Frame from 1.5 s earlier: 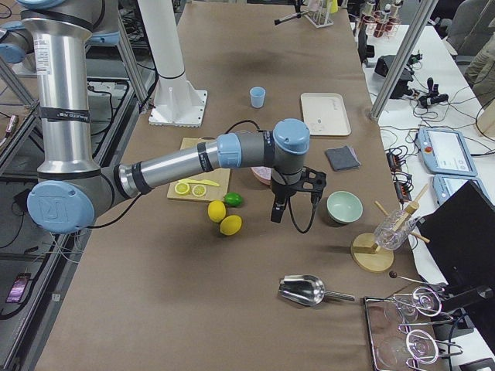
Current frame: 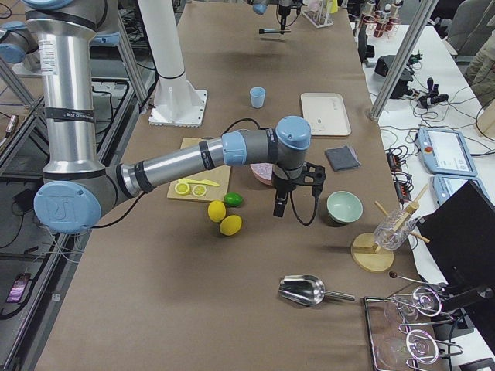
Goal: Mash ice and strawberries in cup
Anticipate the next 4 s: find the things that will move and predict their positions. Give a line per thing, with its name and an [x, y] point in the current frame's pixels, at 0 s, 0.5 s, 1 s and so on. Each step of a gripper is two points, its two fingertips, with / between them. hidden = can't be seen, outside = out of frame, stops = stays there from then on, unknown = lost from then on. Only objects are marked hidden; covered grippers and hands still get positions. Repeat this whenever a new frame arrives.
robot's left gripper: [281, 33]/[281, 35] [280, 34]/[280, 37] [282, 29]/[281, 36] [299, 10]/[298, 18] [307, 2]/[307, 10] outside/[306, 4] outside/[295, 0] outside/[290, 1] outside/[289, 1]
robot's right gripper: [283, 192]/[278, 215] [283, 191]/[279, 214] [284, 190]/[280, 213] [284, 190]/[280, 214] [286, 190]/[282, 214] [286, 192]/[281, 215] [280, 201]/[275, 225] [266, 224]/[261, 248] [262, 230]/[255, 256]

